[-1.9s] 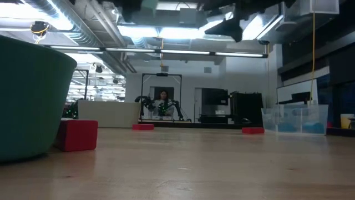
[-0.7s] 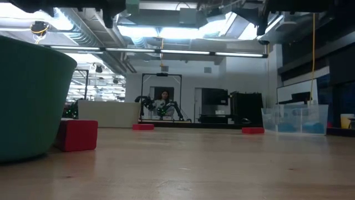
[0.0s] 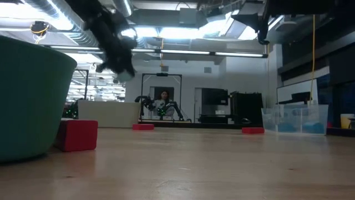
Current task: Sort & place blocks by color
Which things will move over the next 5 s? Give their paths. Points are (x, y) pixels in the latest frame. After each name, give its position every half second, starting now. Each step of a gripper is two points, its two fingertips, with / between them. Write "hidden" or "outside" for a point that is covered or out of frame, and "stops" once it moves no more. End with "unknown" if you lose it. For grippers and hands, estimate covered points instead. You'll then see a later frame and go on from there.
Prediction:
robot's left gripper: (128, 77)/(133, 74) (122, 105)/(127, 103) (122, 114)/(127, 114) (122, 115)/(129, 114) (130, 101)/(137, 98) (148, 17)/(151, 9) (141, 1)/outside outside (141, 1)/outside outside outside
robot's right gripper: outside/(231, 16) outside/(231, 19) outside/(231, 20) outside/(231, 20) outside/(231, 19) outside/(231, 18) outside/(231, 18) outside/(231, 18) (246, 55)/(264, 66) (244, 98)/(268, 103) (247, 123)/(271, 128)

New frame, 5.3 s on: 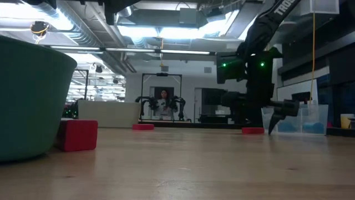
flat red block: (253, 131) (258, 131) (260, 116) (262, 101) (256, 69) (235, 25) (213, 10) (192, 17) (193, 25) (191, 17) (190, 16)
robot's left gripper: outside outside outside outside outside outside (155, 7)/outside (165, 16)/(165, 5) (178, 22)/(179, 12) (181, 20)/(181, 10) (182, 14)/(181, 3)
robot's right gripper: (244, 128)/(268, 134) (253, 135)/(270, 137) (259, 136)/(268, 137) (258, 109)/(267, 110) (256, 69)/(259, 74) (235, 12)/(233, 24) (215, 13)/(215, 21) (193, 17)/(194, 23) (194, 23)/(195, 29) (194, 17)/(194, 23) (194, 16)/(194, 23)

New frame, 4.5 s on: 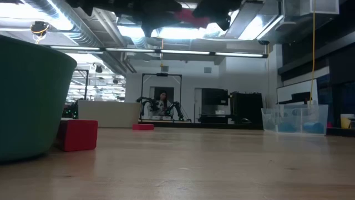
flat red block: (191, 17) (190, 16) (190, 15) (185, 14) (174, 14) (165, 13) hidden hidden hidden hidden hidden
robot's left gripper: (181, 20)/(181, 10) (182, 14)/(181, 3) (182, 15)/(181, 4) (182, 15)/(182, 7) (181, 18)/(181, 13) (154, 5)/outside outside outside outside outside outside
robot's right gripper: (194, 17)/(194, 23) (194, 16)/(194, 23) (192, 13)/(192, 20) (192, 13)/(192, 20) (194, 6)/(195, 21) (237, 7)/(240, 28) outside/(234, 15) outside/(234, 14) outside/(236, 25) (239, 6)/(237, 33) (239, 6)/(237, 33)

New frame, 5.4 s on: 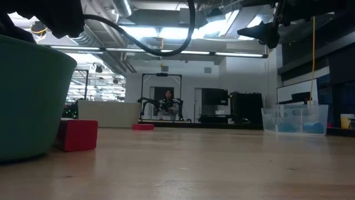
green bowl: (31, 98) (31, 98) (31, 98) (29, 97) (20, 95) (13, 92) stops
robot's left gripper: outside (66, 3)/outside (113, 49)/(111, 34) (100, 90)/(89, 81) (76, 98)/(62, 90) (83, 100)/(72, 94) (74, 100)/(69, 92) (66, 113)/(56, 101) (73, 114)/(57, 104) (72, 125)/(56, 119) (73, 124)/(58, 122)
robot's right gripper: (239, 6)/(237, 33) (240, 9)/(238, 35) (241, 14)/(239, 40) (242, 18)/(241, 43) (242, 18)/(241, 43) (241, 18)/(241, 43) (241, 19)/(241, 45) stops

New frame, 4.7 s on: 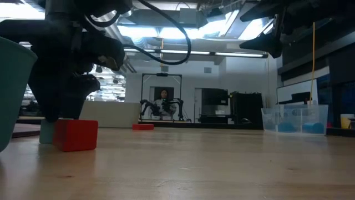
green block: (55, 131) (60, 130) (65, 129) (112, 60) hidden hidden hidden (134, 50) (122, 98) hidden hidden
robot's left gripper: (73, 125)/(56, 120) (74, 124)/(64, 122) (73, 124)/(65, 122) (111, 65)/(109, 59) outside outside (169, 2)/outside (131, 47)/(135, 45) (118, 101)/(123, 100) (116, 107)/(122, 106) (116, 107)/(124, 106)
robot's right gripper: (239, 21)/(239, 47) (239, 21)/(239, 47) (239, 21)/(239, 47) (238, 17)/(238, 43) outside/(231, 9) outside/(231, 5) outside/(231, 5) outside/(231, 6) stops

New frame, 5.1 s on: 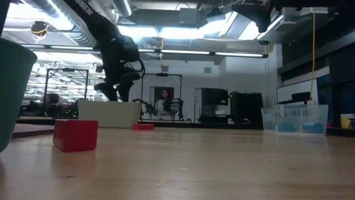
flat red block: (143, 127) (143, 127) (143, 127) (143, 127) (143, 127) (143, 127) (143, 127) (144, 127) (152, 103) (160, 67) hidden
robot's left gripper: (117, 106)/(125, 104) (141, 39)/(146, 31) (143, 11)/outside (141, 13)/outside (139, 66)/(148, 61) (143, 110)/(154, 109) (139, 120)/(150, 120) (138, 126)/(149, 127) (145, 116)/(151, 116) (160, 29)/(163, 24) outside

